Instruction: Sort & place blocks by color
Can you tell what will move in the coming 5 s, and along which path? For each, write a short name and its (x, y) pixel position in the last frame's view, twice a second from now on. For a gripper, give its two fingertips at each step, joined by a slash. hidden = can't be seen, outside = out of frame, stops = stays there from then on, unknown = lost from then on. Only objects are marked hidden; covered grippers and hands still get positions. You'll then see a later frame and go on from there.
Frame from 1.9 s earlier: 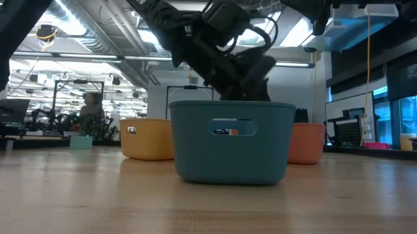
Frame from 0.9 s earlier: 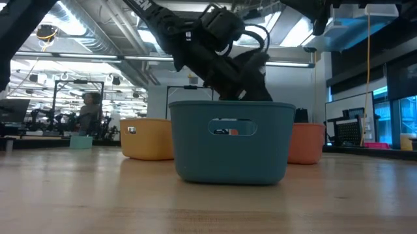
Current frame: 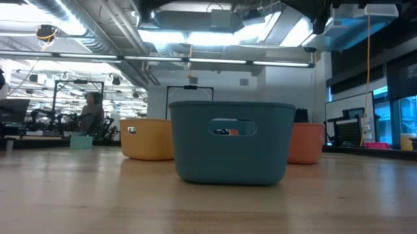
light green block: (81, 142) (81, 142) (81, 142) (81, 142) (81, 142) (81, 142) (81, 142) (84, 140) (142, 42) hidden hidden
robot's left gripper: outside outside (157, 4)/outside (88, 100)/(102, 98) (73, 120)/(90, 120) (73, 129)/(92, 128) (69, 146)/(89, 146) (78, 145)/(88, 145) (154, 52)/(157, 43) outside outside

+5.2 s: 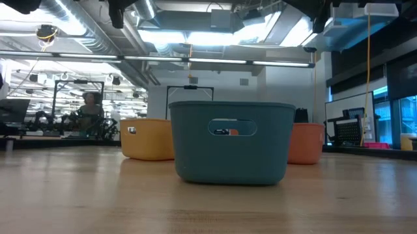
light green block: hidden hidden hidden hidden hidden hidden hidden hidden (293, 40) (289, 47) hidden
robot's left gripper: outside outside outside outside outside outside outside (202, 11)/outside (159, 5)/outside outside outside
robot's right gripper: outside outside outside/(275, 7) outside outside outside outside outside/(233, 3) (290, 31)/(290, 39) (274, 57)/(277, 65) (266, 111)/(271, 116)

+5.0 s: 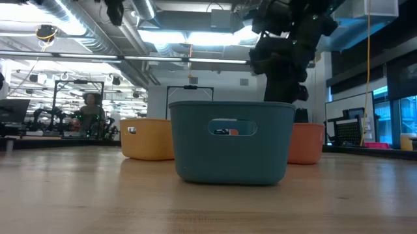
robot's right gripper: (266, 111)/(271, 116) (263, 145)/(269, 148) (265, 143)/(277, 148) (272, 87)/(279, 93) outside/(273, 24) outside/(274, 7) (269, 33)/(277, 56) (288, 120)/(297, 121) (291, 147)/(292, 144) (294, 154)/(294, 151) (326, 154)/(327, 154)

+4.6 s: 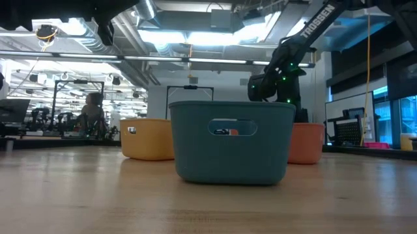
red block: hidden (307, 122) (273, 60) (255, 10) (256, 2) (255, 1) (254, 1) (248, 5) (244, 4) (241, 2) (239, 2)
robot's left gripper: outside outside (141, 2)/(141, 2) (142, 4)/(142, 3) (142, 4)/(142, 3) (142, 7)/(142, 5) (144, 17)/outside (189, 8)/outside (232, 9)/outside (234, 2)/outside outside
robot's right gripper: (295, 154)/(296, 152) (339, 155)/(340, 155) (265, 66)/(267, 73) outside/(249, 9) outside/(251, 12) outside/(250, 8) outside/(250, 8) outside/(244, 15) outside/(238, 15) outside/(236, 9) outside/(235, 8)

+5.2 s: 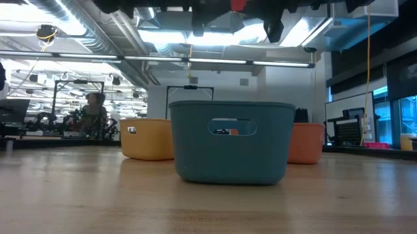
red block: (238, 1) (238, 1) (238, 4) (226, 6) (197, 9) (173, 16) (171, 42) (166, 79) (159, 117) (157, 125) hidden
robot's left gripper: (242, 1)/outside outside outside outside (216, 4)/outside (180, 7)/outside (179, 20)/(179, 10) (180, 76)/(177, 68) (173, 122)/(167, 120) (167, 127)/(157, 126) (167, 123)/(158, 122)
robot's right gripper: outside/(234, 7) outside/(233, 8) outside/(233, 9) outside/(239, 19) outside/(276, 31) outside/(276, 32) (275, 0)/(276, 32) (275, 0)/(276, 32) (273, 5)/(275, 35) (267, 14)/(271, 43) (267, 13)/(271, 43)

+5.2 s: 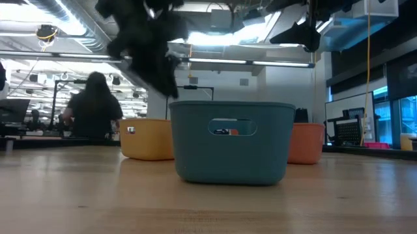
robot's left gripper: (175, 100)/(168, 99) (187, 3)/outside outside outside (131, 0)/(131, 0) (110, 7)/(110, 7) (109, 26)/(109, 26) (102, 36)/(102, 36) (105, 46)/(105, 46) stops
robot's right gripper: (267, 13)/(271, 42) (267, 12)/(270, 42) (266, 10)/(269, 40) (265, 7)/(269, 38) (265, 7)/(269, 38) (266, 8)/(268, 38) (265, 7)/(269, 38) (265, 7)/(269, 38) (270, 12)/(274, 37) (321, 15)/(321, 16) (349, 13)/(349, 13)

